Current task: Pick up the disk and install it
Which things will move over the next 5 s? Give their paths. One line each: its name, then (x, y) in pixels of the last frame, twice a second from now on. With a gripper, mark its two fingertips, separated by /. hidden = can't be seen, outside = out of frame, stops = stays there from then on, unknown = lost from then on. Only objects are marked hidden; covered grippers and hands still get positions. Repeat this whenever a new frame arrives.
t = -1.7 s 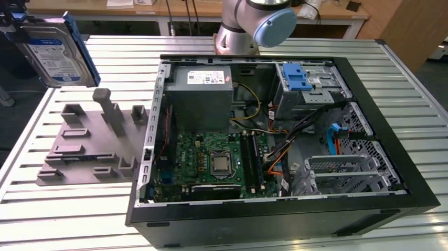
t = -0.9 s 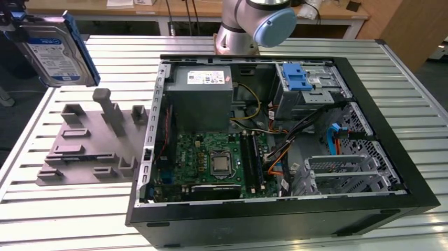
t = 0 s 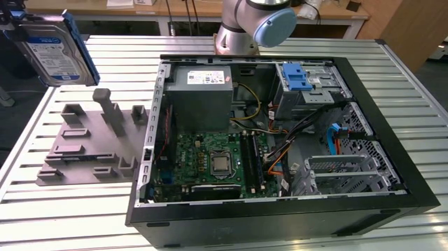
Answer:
hard disk in blue caddy: (56, 49) (56, 49) (55, 48) (54, 47) (54, 45) (52, 43) (51, 40) (49, 37) stops
gripper: (28, 31)/(21, 39) (28, 30)/(21, 38) (27, 30)/(20, 38) (26, 28)/(19, 36) (25, 26)/(18, 34) (22, 22)/(15, 30) (20, 18)/(12, 26) (18, 15)/(10, 23) stops

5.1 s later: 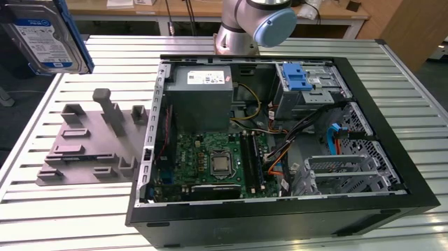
hard disk in blue caddy: (48, 34) (47, 33) (47, 32) (46, 32) (46, 31) (46, 31) (46, 31) (45, 29) stops
gripper: (16, 13)/(8, 21) (16, 12)/(8, 20) (15, 10)/(7, 19) (14, 9)/(6, 18) (14, 8)/(5, 16) (14, 8)/(5, 16) (13, 8)/(5, 16) (12, 5)/(3, 13) (11, 4)/(3, 12) stops

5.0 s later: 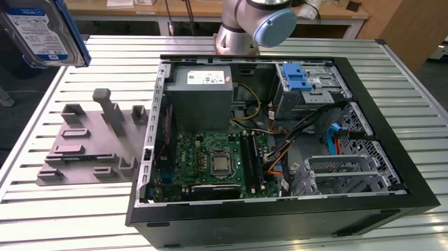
gripper: (10, 2)/(1, 10) (9, 1)/(0, 9) outside outside outside outside outside outside outside/(1, 1) stops

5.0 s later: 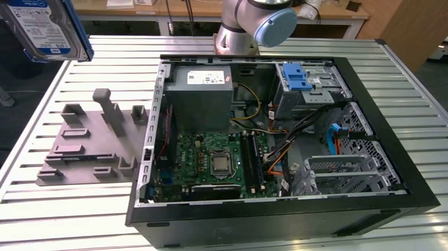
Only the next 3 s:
hard disk in blue caddy: (46, 18) (49, 18) (52, 18) (55, 18) (58, 18) (61, 18) (64, 18)
gripper: outside/(2, 1) outside/(6, 1) outside/(9, 1) outside/(12, 1) outside/(15, 1) outside/(18, 1) outside/(23, 2)

